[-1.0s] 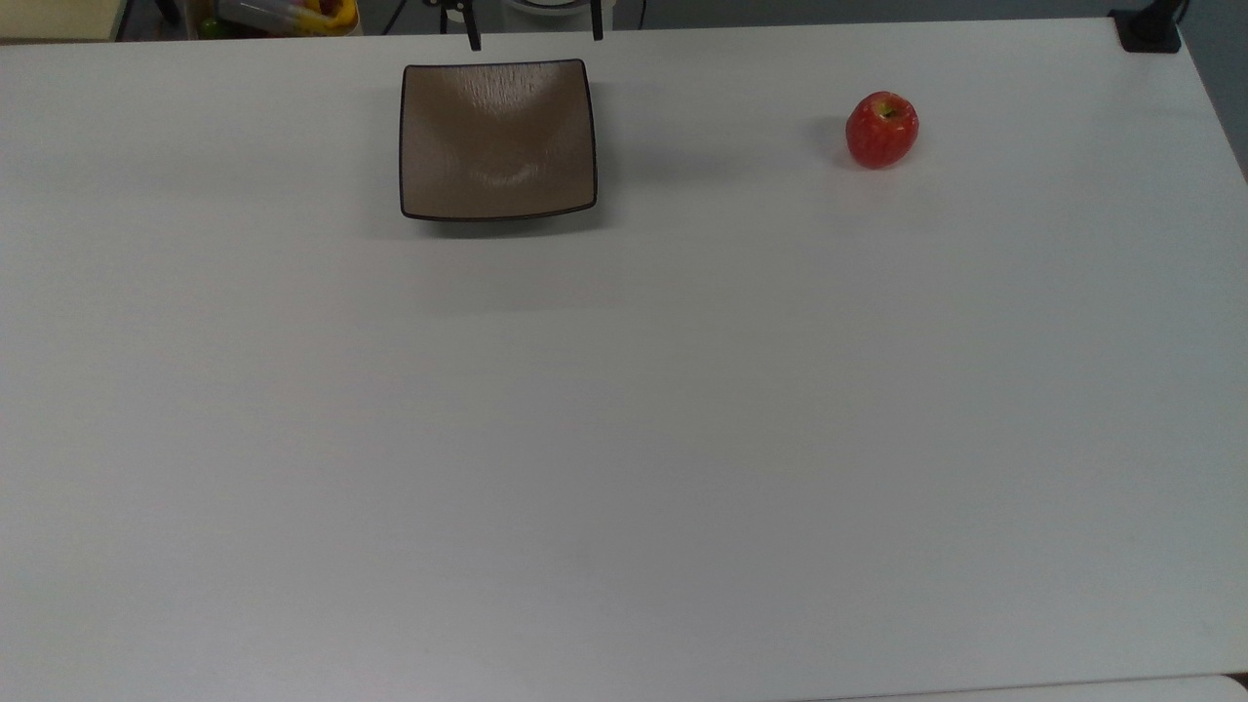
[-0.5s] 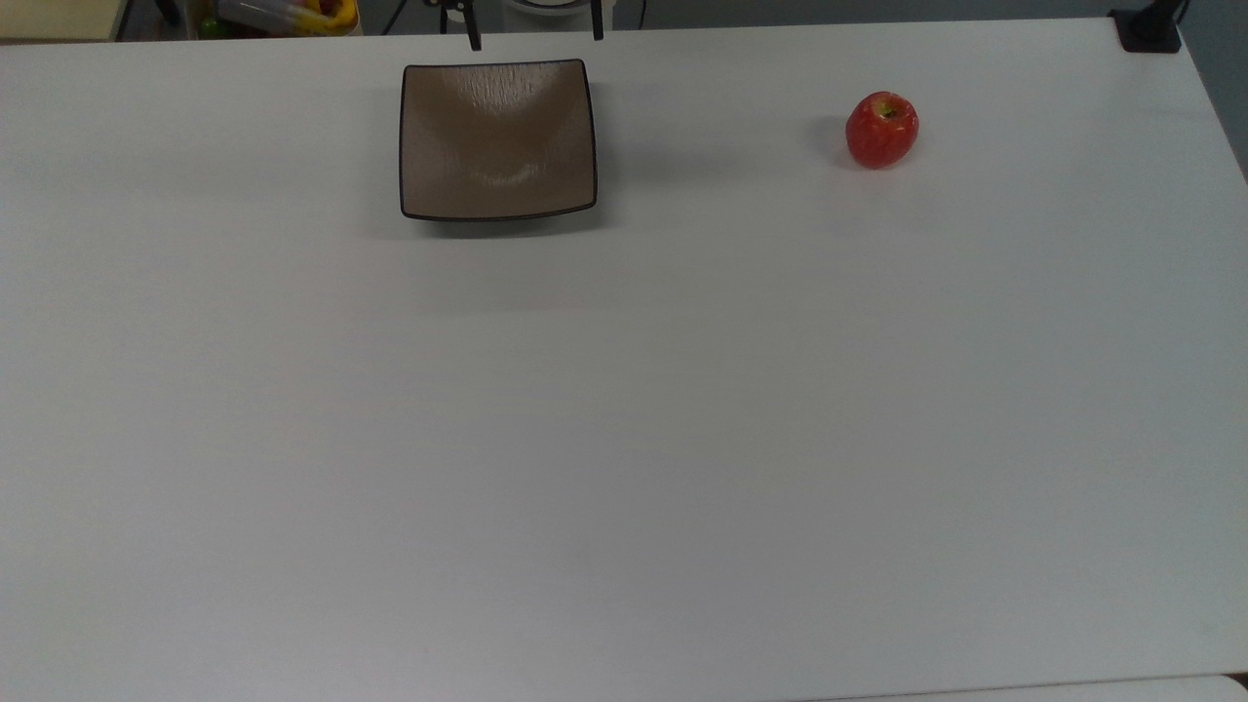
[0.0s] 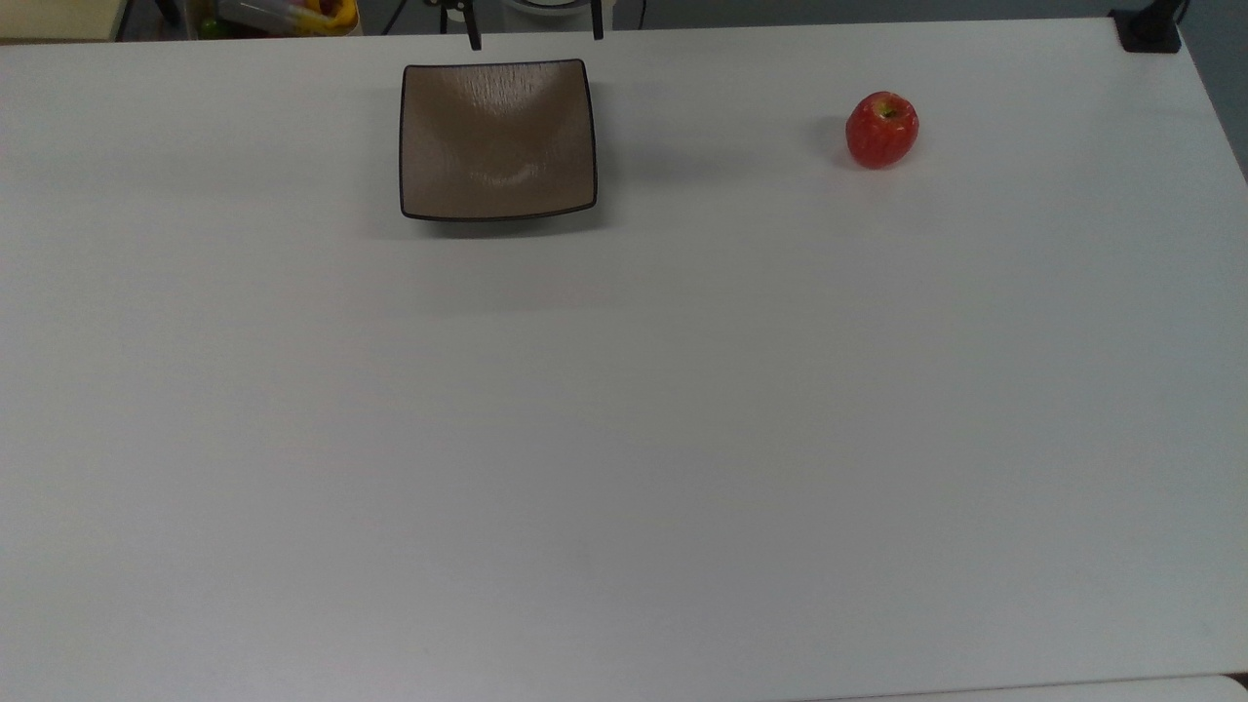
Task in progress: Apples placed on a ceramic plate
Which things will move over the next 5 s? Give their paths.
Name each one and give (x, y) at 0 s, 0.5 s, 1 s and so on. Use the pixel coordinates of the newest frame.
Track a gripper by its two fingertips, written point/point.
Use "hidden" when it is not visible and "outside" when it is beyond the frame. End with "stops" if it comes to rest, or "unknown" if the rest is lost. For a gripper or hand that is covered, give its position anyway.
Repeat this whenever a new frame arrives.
black two-finger gripper: (476, 47)/(599, 39) (482, 45)/(605, 31) outside outside outside (850, 57)/(930, 25) (851, 79)/(929, 47) (853, 109)/(927, 77) (850, 127)/(923, 95) (848, 141)/(917, 108) (848, 153)/(911, 120)

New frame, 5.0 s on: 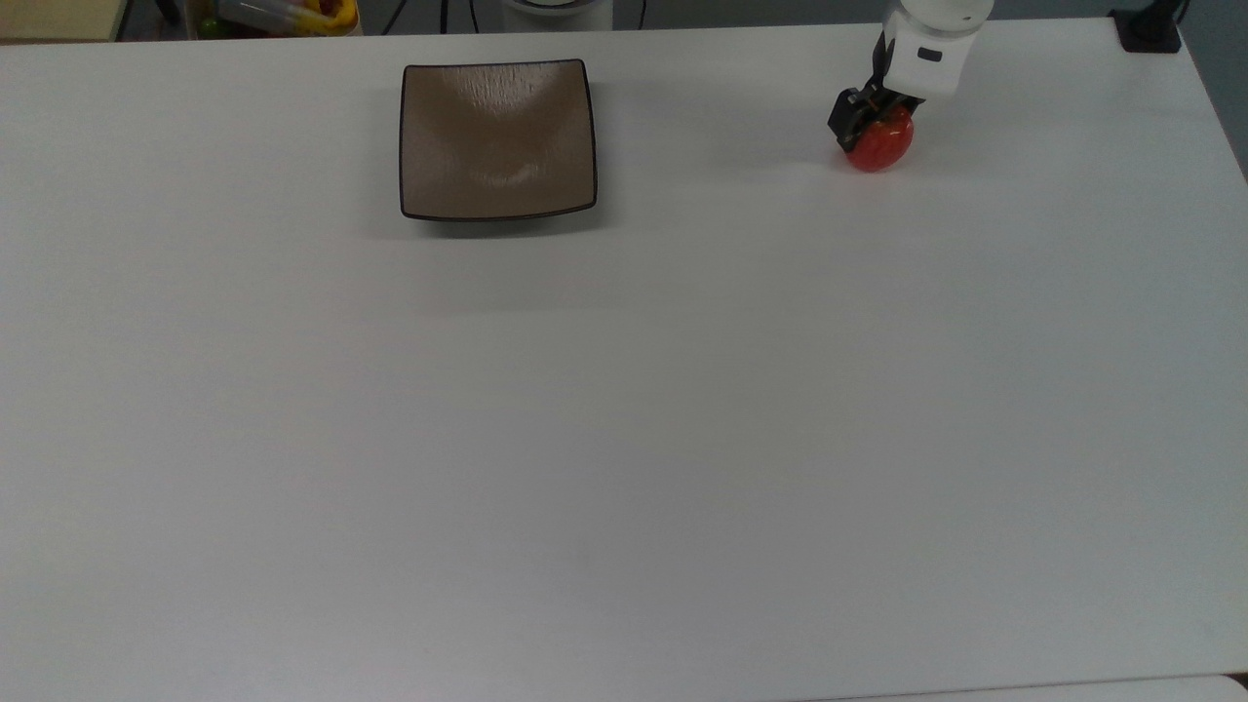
red apple: (877, 133) (879, 133) (903, 106) (903, 31) hidden (661, 1) (569, 32) (526, 119) (504, 149) stops
black two-finger gripper: (848, 154)/(911, 121) (854, 152)/(909, 123) (873, 125)/(932, 90) (866, 45)/(936, 18) outside outside (528, 42)/(606, 22) (489, 130)/(558, 109) (465, 153)/(536, 134) (449, 129)/(536, 113) outside

